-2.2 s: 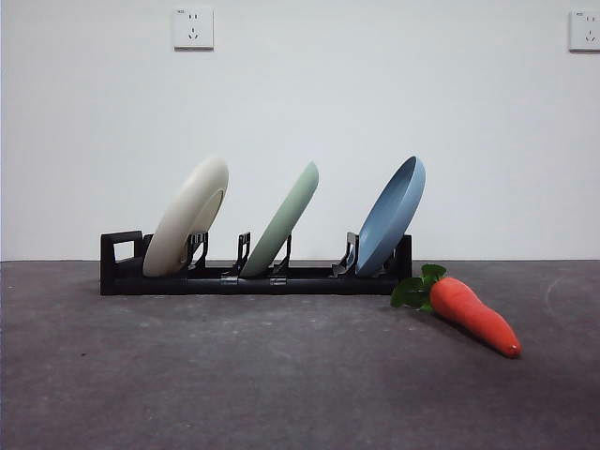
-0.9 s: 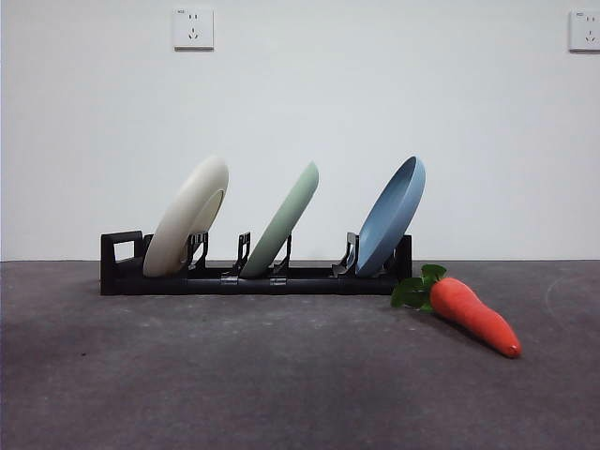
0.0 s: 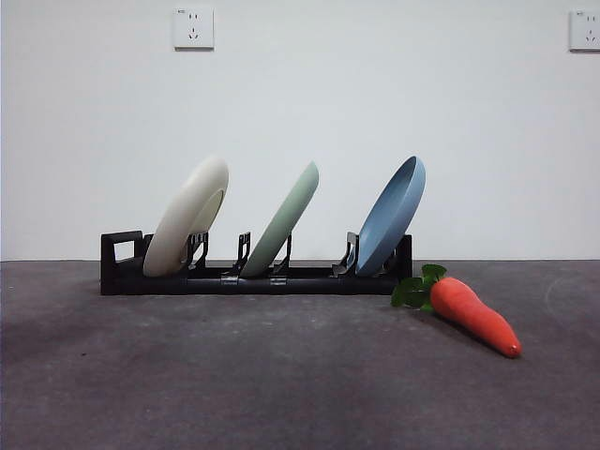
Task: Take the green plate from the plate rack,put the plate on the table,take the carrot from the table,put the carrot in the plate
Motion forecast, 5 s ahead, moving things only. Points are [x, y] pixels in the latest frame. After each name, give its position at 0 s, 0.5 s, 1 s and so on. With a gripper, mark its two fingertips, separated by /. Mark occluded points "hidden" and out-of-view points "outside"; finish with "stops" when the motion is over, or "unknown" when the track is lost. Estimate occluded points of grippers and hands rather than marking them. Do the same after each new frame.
green plate: [279, 220] [279, 220] [279, 220] [279, 220] [280, 220] [281, 170] [274, 60] [253, 189] [250, 304] [256, 326] [256, 326]
left gripper: outside [256, 65]/[315, 40] [273, 127]/[331, 117] [291, 178]/[332, 179] [306, 190]/[321, 191] [312, 142]/[318, 140] outside [276, 273]/[280, 283] [278, 311]/[282, 324] [297, 295]/[306, 307] outside
right gripper: outside outside outside outside outside outside outside outside outside [479, 123]/[557, 172] [451, 201]/[527, 231]

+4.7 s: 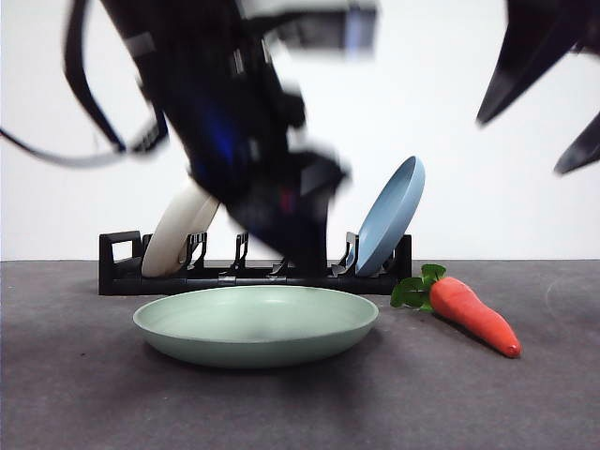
orange carrot with green leaves: [460, 308] [460, 308] [455, 299] [398, 265] [274, 276] [267, 307] stops
right gripper: [479, 123]/[557, 172] [433, 250]/[508, 268] [427, 304]/[471, 298] [376, 271]/[410, 263] [259, 281]/[302, 276] [259, 271]/[321, 281] [308, 146]/[384, 177] [419, 75]/[461, 102] [498, 34]/[507, 47] stops

